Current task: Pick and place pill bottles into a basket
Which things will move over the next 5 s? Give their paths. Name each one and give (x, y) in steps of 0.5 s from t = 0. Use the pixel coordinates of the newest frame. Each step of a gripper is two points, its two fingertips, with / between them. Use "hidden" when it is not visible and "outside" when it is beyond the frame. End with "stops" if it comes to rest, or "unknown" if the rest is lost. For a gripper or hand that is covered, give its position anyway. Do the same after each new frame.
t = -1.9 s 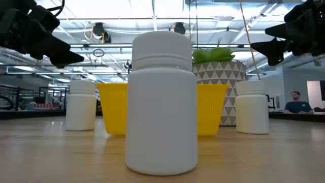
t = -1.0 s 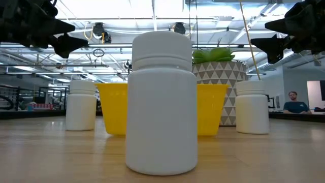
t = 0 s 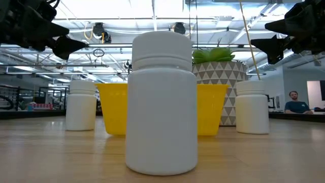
robot's left gripper: (84, 43)/(67, 31) (86, 45)/(70, 33) (84, 40)/(65, 26) (86, 27)/(73, 10) (92, 24)/(80, 7) (92, 26)/(80, 9) (91, 31)/(80, 15) stops
robot's right gripper: (264, 29)/(251, 43) (264, 29)/(251, 44) (264, 25)/(251, 41) outside/(247, 7) outside outside outside outside outside (256, 27)/(234, 40) (248, 38)/(227, 50)

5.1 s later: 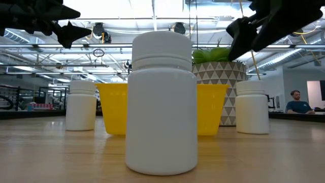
white pill bottle: (252, 107) (252, 107) (252, 107) (252, 107) (252, 107) (252, 107) (252, 107) (253, 107) (253, 94) (235, 82) (218, 70)
robot's right gripper: (247, 38)/(227, 50) (250, 60)/(229, 67) (252, 59)/(230, 67) (257, 68)/(234, 74) (256, 68)/(233, 75) (257, 72)/(234, 77) (254, 72)/(236, 77) (251, 73)/(238, 76) (249, 56)/(236, 61) (227, 20)/(216, 28) (209, 23)/(200, 30)

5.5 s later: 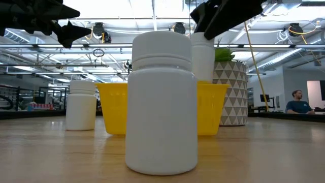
white pill bottle: (200, 58) (193, 91) (189, 99) (187, 104) (187, 105) stops
robot's left gripper: (91, 31)/(79, 15) (90, 30)/(77, 13) (90, 29)/(76, 12) (89, 31)/(74, 13) (89, 31)/(74, 13) (89, 31)/(74, 13) (88, 31)/(74, 13) (88, 31)/(74, 13) (88, 31)/(74, 14) (87, 34)/(71, 17) (87, 35)/(72, 18)
robot's right gripper: (198, 30)/(189, 36) (191, 62)/(182, 65) (187, 64)/(179, 66) (186, 70)/(179, 72) (190, 71)/(181, 73) (192, 72)/(182, 74) (190, 75)/(180, 76) (192, 75)/(181, 77) (194, 48)/(183, 51) (230, 2)/(213, 16) outside

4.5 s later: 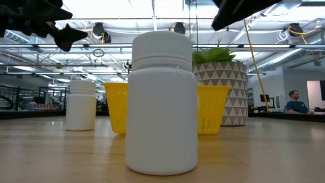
white pill bottle: (161, 104) (161, 104) (161, 104) (158, 104) (150, 104) stops
robot's left gripper: (87, 34)/(71, 17) (87, 35)/(72, 18) (88, 36)/(74, 18) (87, 35)/(72, 17) (86, 35)/(70, 17) (85, 36)/(69, 18) (85, 36)/(68, 17) (83, 35)/(65, 15) stops
robot's right gripper: (230, 2)/(213, 16) outside outside/(193, 17) (192, 36)/(187, 53) (180, 35)/(178, 55) outside outside/(184, 11) outside outside outside/(171, 0) outside

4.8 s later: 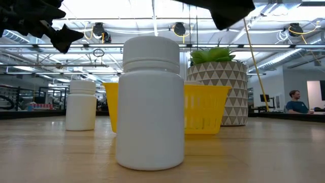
white pill bottle: (150, 104) (150, 104) (150, 104) (150, 104) (150, 104) (150, 104) (148, 104) (147, 104) (146, 104) (146, 104) (143, 100)
robot's right gripper: outside outside outside/(171, 13) outside/(168, 23) (159, 11)/(164, 31) (154, 34)/(159, 49) (151, 34)/(157, 50) (146, 38)/(151, 54) (145, 34)/(152, 55) (136, 35)/(145, 55) (137, 38)/(143, 52)

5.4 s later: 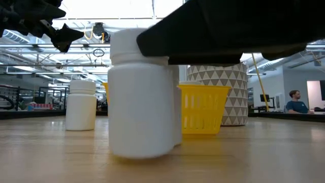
white pill bottle: (140, 95) (136, 24) (121, 30) (8, 114) hidden hidden hidden hidden hidden hidden hidden
robot's left gripper: (83, 34)/(64, 15) (83, 35)/(64, 15) (82, 34)/(63, 15) (81, 34)/(61, 14) (79, 55)/(59, 36) (81, 46)/(57, 25) (80, 45)/(55, 25) (75, 44)/(47, 22) stops
robot's right gripper: (133, 27)/(139, 41) outside outside outside outside/(162, 24) (154, 5)/(153, 33) (140, 15)/(141, 34) (157, 39)/(155, 50) (157, 34)/(153, 50) (159, 29)/(155, 46) (156, 32)/(153, 49)

